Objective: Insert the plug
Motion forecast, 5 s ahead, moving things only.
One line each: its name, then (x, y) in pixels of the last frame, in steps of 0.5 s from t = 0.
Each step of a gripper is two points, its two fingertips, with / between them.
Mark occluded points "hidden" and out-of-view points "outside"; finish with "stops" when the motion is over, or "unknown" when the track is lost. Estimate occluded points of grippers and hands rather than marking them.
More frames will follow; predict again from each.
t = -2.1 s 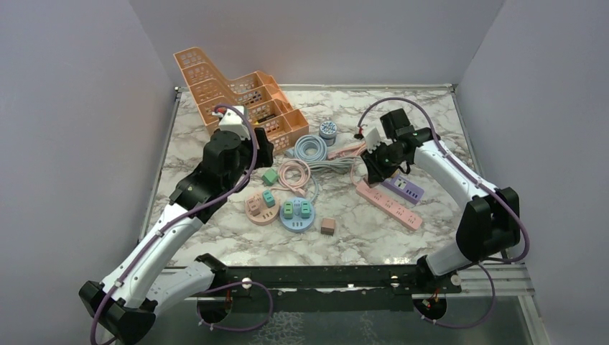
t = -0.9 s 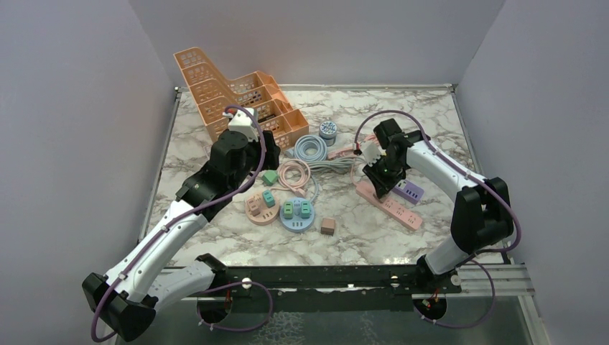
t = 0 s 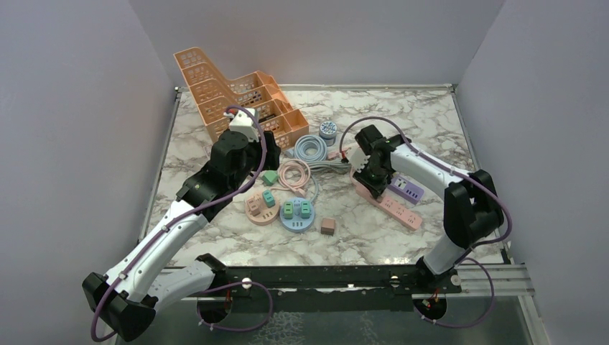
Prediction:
pink power strip: (387, 203) (387, 203) (383, 203) (371, 201) (358, 197) stops
pink plug: (375, 193) (375, 193) (373, 193) (364, 189) (353, 179) (353, 179) hidden hidden hidden hidden hidden
robot's left gripper: (256, 146)/(279, 148) (256, 146)/(279, 148) (256, 146)/(279, 149) (256, 146)/(279, 149) (257, 145)/(280, 147) (257, 144)/(280, 146) (258, 140)/(281, 142) (258, 140)/(282, 142) (266, 151)/(292, 155) (283, 174)/(303, 176) (299, 177)/(315, 178)
robot's right gripper: (376, 196)/(380, 190) (375, 198)/(379, 193) (372, 195)/(377, 191) (359, 189)/(366, 186) (341, 165)/(357, 164) (327, 174)/(343, 171) (326, 231)/(344, 226) (322, 228)/(337, 226) (326, 221)/(339, 220) (322, 179)/(334, 183) (321, 159)/(329, 167)

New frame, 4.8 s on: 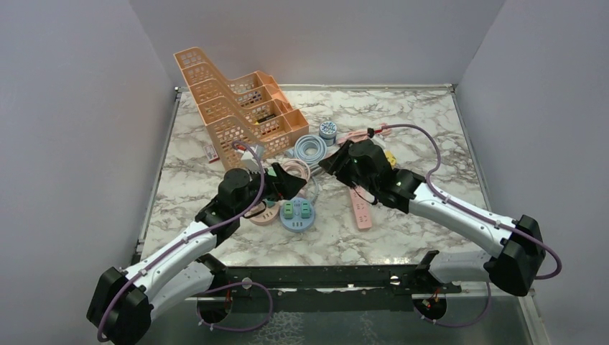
pinkish-brown cube plug: hidden (319, 166) hidden hidden (317, 169) (327, 176) (328, 181) (324, 181) (340, 184) hidden (359, 195)
robot's left gripper: (289, 180)/(306, 180) (304, 176)/(319, 175) (306, 167)/(316, 165) (309, 164)/(313, 164) (311, 172)/(313, 175) (321, 176)/(321, 181) (322, 182)/(322, 188) (321, 175)/(322, 188) (278, 163)/(296, 168) (249, 162)/(273, 165) (252, 163)/(276, 165)
robot's right gripper: (322, 163)/(332, 169) (316, 158)/(323, 167) (308, 160)/(315, 170) (306, 155)/(322, 169) (329, 167)/(345, 157) (332, 186)/(339, 168) (325, 188)/(326, 175) (323, 185)/(324, 180) (339, 183)/(345, 182) (353, 193)/(360, 191) (359, 194)/(367, 192)

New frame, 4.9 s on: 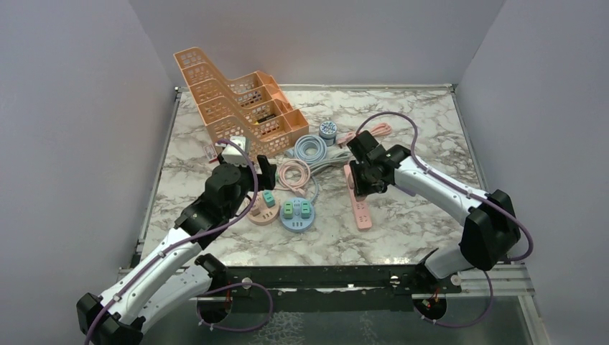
robot's left gripper: (251, 163)/(275, 165) (250, 161)/(274, 163) (248, 160)/(272, 162) (248, 160)/(273, 161) (248, 159)/(272, 160) (247, 159)/(272, 160) (249, 160)/(274, 162) (259, 165)/(278, 167) (260, 173)/(280, 176) (266, 170)/(280, 174) (267, 171)/(281, 175)
robot's right gripper: (359, 193)/(366, 192) (358, 192)/(365, 191) (355, 192)/(362, 190) (355, 192)/(362, 190) (355, 194)/(362, 193) (356, 194)/(363, 193) (353, 181)/(369, 181) (339, 165)/(354, 165) (334, 165)/(348, 164) stops

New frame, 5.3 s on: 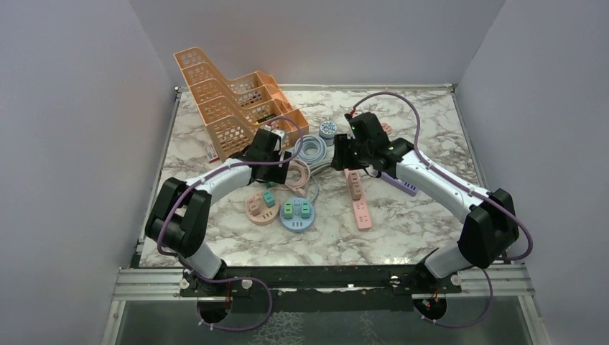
green plug: (270, 181) hidden hidden hidden hidden (304, 173) (307, 175) (324, 171) (354, 181) (361, 199) (362, 202)
robot's left gripper: (262, 172)/(283, 177) (261, 178)/(278, 179) (262, 181)/(276, 183) (262, 176)/(274, 179) (283, 162)/(293, 166) (297, 171)/(305, 179) (303, 174)/(310, 183) (288, 163)/(306, 175) (271, 168)/(293, 171) (256, 177)/(278, 178) (245, 174)/(268, 175)
robot's right gripper: (333, 164)/(347, 162) (333, 166)/(347, 165) (334, 167)/(347, 166) (334, 167)/(347, 166) (322, 170)/(334, 169) (304, 168)/(313, 168) (304, 174)/(308, 175) (327, 165)/(332, 164) (355, 182)/(362, 181) (364, 199)/(370, 199) (362, 201)/(368, 200)

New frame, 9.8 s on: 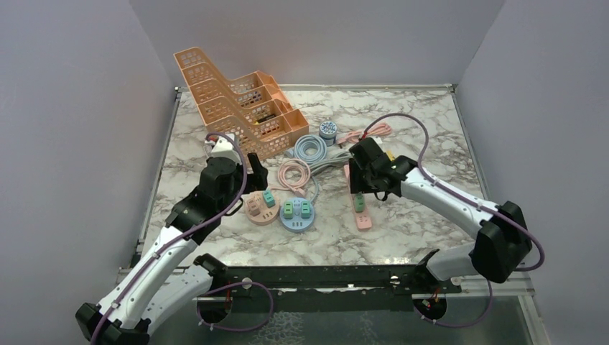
yellow plug: (387, 160) (387, 160) (387, 160) (387, 161) (387, 160) (387, 154) (387, 158) (387, 160) hidden hidden (357, 165)
robot's left gripper: (241, 172)/(266, 170) (252, 164)/(277, 163) (264, 155)/(288, 154) (268, 149)/(292, 149) (269, 146)/(293, 147) (271, 151)/(295, 151) (273, 157)/(295, 155) (272, 158)/(295, 156) (285, 159)/(306, 159) (321, 162)/(335, 177) (346, 155)/(355, 180)
robot's right gripper: (354, 187)/(371, 186) (366, 145)/(382, 147) (378, 141)/(399, 144) (377, 152)/(397, 153) (383, 155)/(395, 156) (382, 145)/(396, 148) (378, 151)/(396, 153) (382, 155)/(395, 157) (375, 138)/(388, 140) (354, 161)/(360, 164) (355, 170)/(355, 174)

